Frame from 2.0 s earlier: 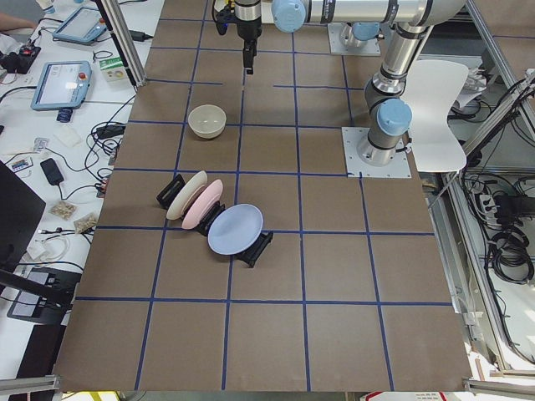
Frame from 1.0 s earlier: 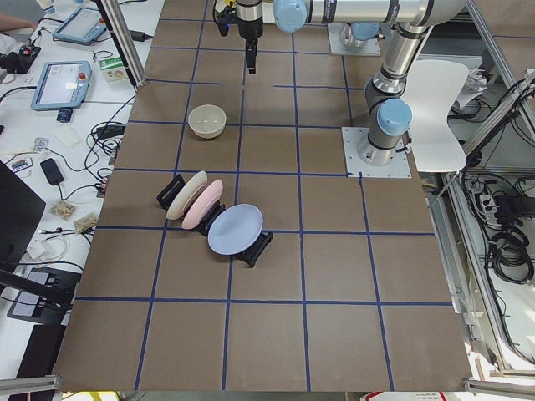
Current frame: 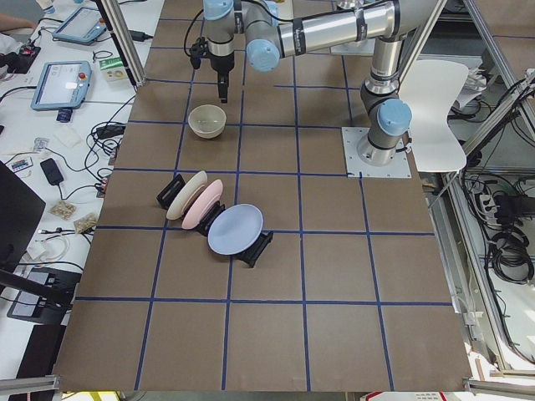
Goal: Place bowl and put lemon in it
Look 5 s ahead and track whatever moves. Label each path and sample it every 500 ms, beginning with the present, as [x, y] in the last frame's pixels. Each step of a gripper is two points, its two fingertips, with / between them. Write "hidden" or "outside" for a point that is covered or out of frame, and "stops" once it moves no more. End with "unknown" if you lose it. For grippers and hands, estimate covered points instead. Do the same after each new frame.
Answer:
cream bowl: [206, 121] [206, 121] [206, 121] [206, 121] [210, 113] [218, 96] [226, 79] [231, 70] [235, 72] [238, 74] [239, 74]
robot's left gripper: [225, 102]/[226, 84] [205, 127]/[208, 110] [202, 145]/[205, 128] [204, 147]/[207, 135] [205, 136]/[205, 136] [209, 108]/[209, 108] [227, 86]/[227, 86] [236, 88]/[236, 88] [237, 87]/[237, 86] [229, 89]/[230, 72] [223, 82]/[226, 64]
robot's right gripper: outside outside [234, 1]/outside [233, 7]/[232, 0] [234, 3]/outside outside outside outside outside outside [238, 25]/[241, 18]

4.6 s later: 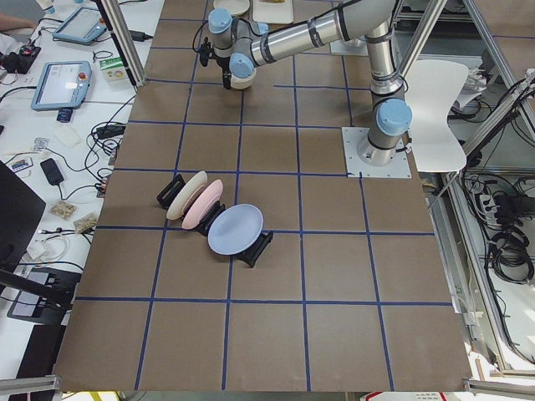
robot's left gripper: [226, 88]/[227, 71] [225, 79]/[228, 61] [238, 67]/[241, 49] [248, 70]/[251, 52] [247, 67]/[249, 49] [246, 68]/[248, 50] [246, 69]/[248, 51] [248, 70]/[250, 52] [254, 72]/[256, 55] [258, 70]/[260, 53] [257, 69]/[259, 52]
robot's right gripper: outside [236, 38]/[239, 31] [237, 72]/[239, 64] [238, 83]/[240, 74] [237, 81]/[239, 69] [243, 45]/[245, 32] outside outside stops

